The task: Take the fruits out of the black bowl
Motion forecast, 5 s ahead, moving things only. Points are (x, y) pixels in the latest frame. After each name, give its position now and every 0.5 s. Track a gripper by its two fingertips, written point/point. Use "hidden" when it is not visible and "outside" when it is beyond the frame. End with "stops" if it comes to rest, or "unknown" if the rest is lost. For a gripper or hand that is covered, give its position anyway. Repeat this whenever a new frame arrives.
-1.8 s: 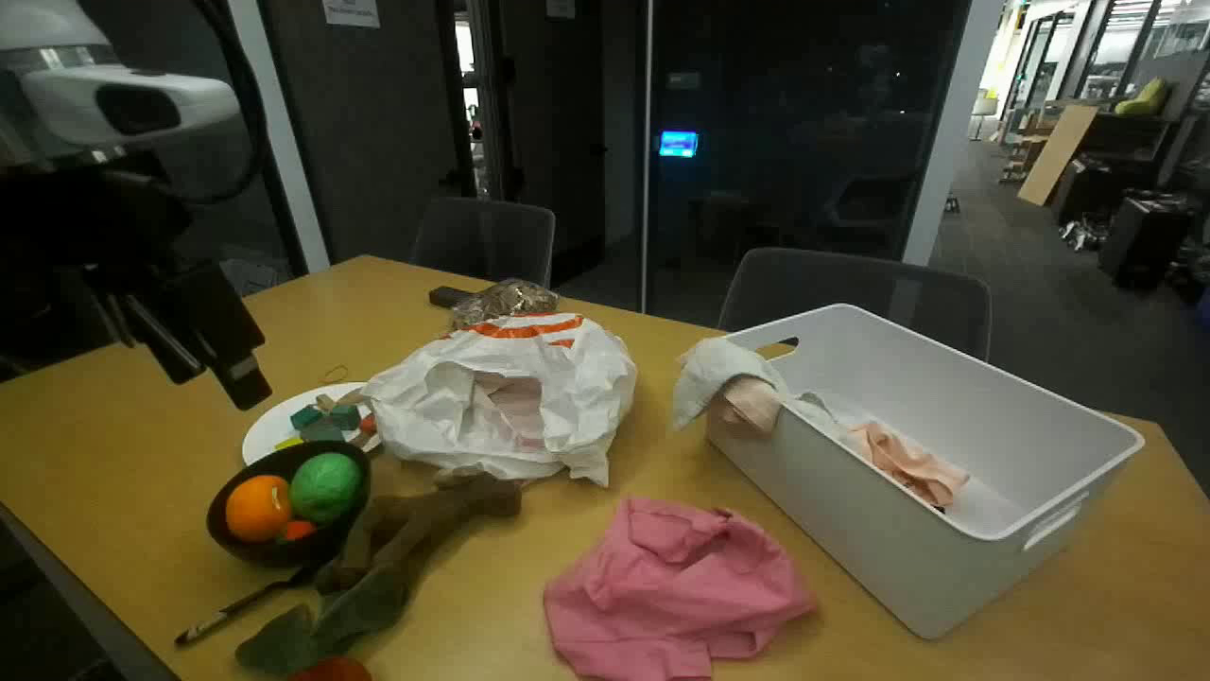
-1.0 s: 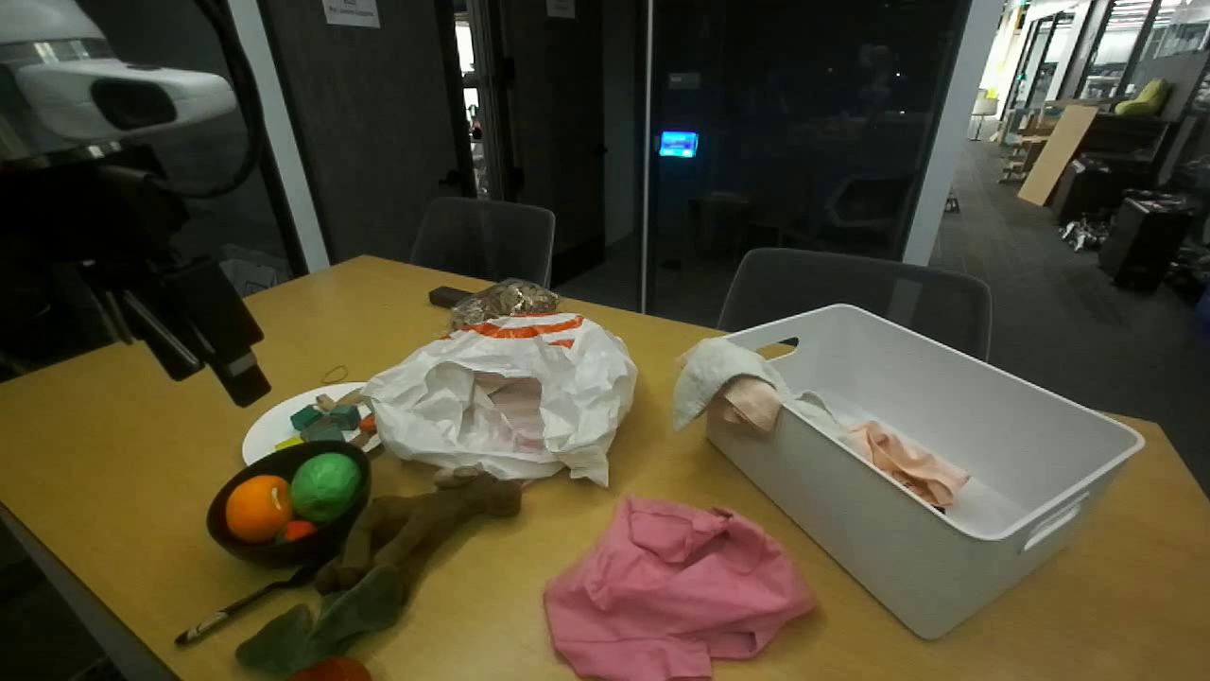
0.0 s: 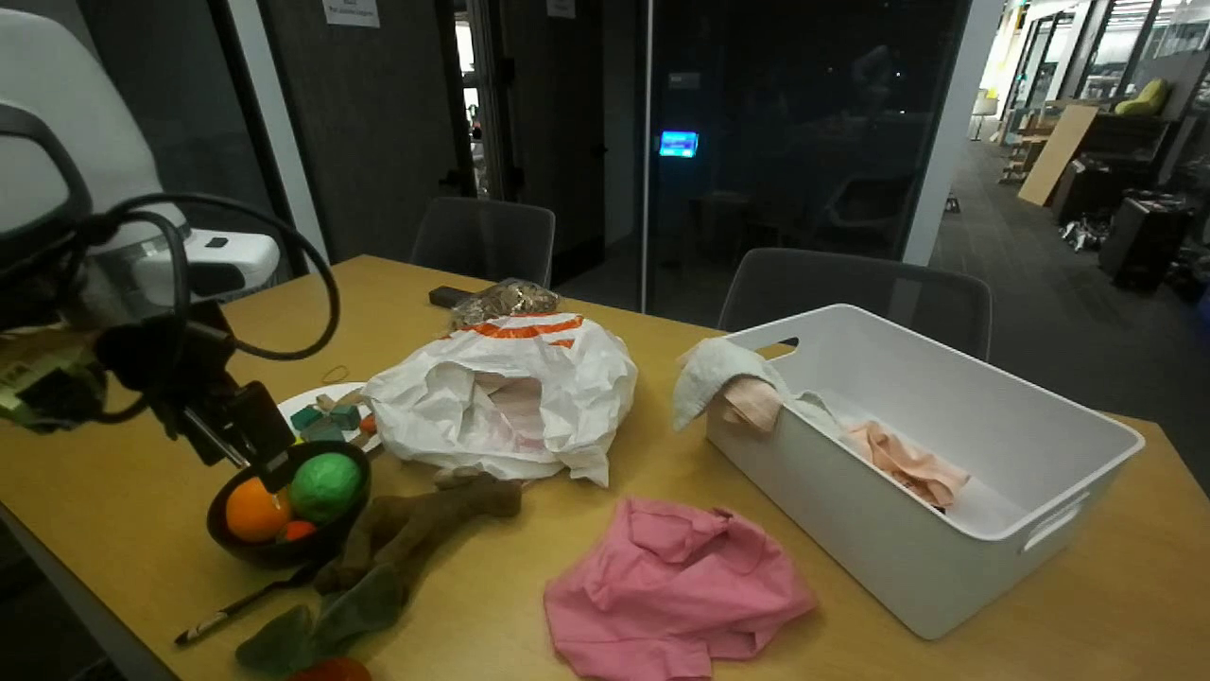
black bowl: (289, 505) (289, 505) (289, 505) (289, 505) (289, 505) (292, 506) (295, 508) (301, 506) (339, 462) (377, 418) (425, 392)
orange fruit: (259, 509) (259, 509) (259, 509) (259, 509) (259, 509) (261, 511) (264, 515) (269, 515) (310, 469) (350, 423) (401, 398)
green fruit: (325, 486) (325, 486) (325, 486) (325, 486) (325, 486) (326, 488) (326, 490) (330, 489) (369, 442) (409, 395) (453, 366)
gripper: (282, 484)/(223, 460) (293, 532)/(245, 500) (307, 523)/(259, 492) (332, 531)/(285, 498) (343, 546)/(296, 514) (337, 564)/(309, 544) (330, 549)/(325, 546) (354, 520)/(350, 516) (368, 492)/(366, 489) (393, 439)/(391, 436) (442, 398)/(440, 396)

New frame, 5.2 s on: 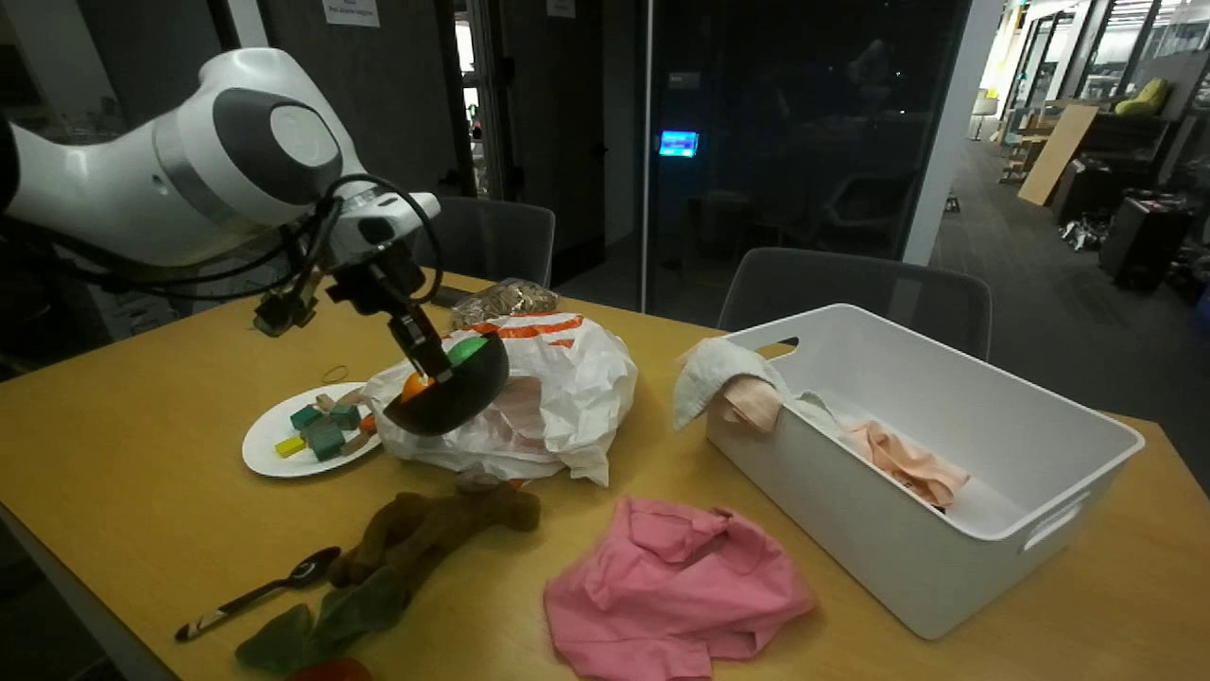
black bowl: (448, 388) (496, 365) (504, 365) (502, 348) (502, 337) (507, 342) (484, 352) (407, 378) (305, 450) (230, 509) (223, 524)
orange fruit: (425, 395) (472, 381) (480, 382) (464, 406) (448, 423) stops
green fruit: (473, 361) (503, 342) (503, 350) (493, 357) (471, 393) (444, 455) (439, 467) stops
small red fruit: hidden hidden hidden (465, 390) (470, 400) (479, 418) stops
gripper: (458, 395)/(457, 393) (498, 375)/(497, 373) (503, 369)/(503, 367) (500, 368)/(500, 367) (493, 315)/(493, 314) (498, 339)/(498, 338) (483, 354)/(482, 353) (430, 366)/(429, 365) (345, 448)/(342, 447) (285, 514)/(281, 513) (288, 565)/(252, 552)

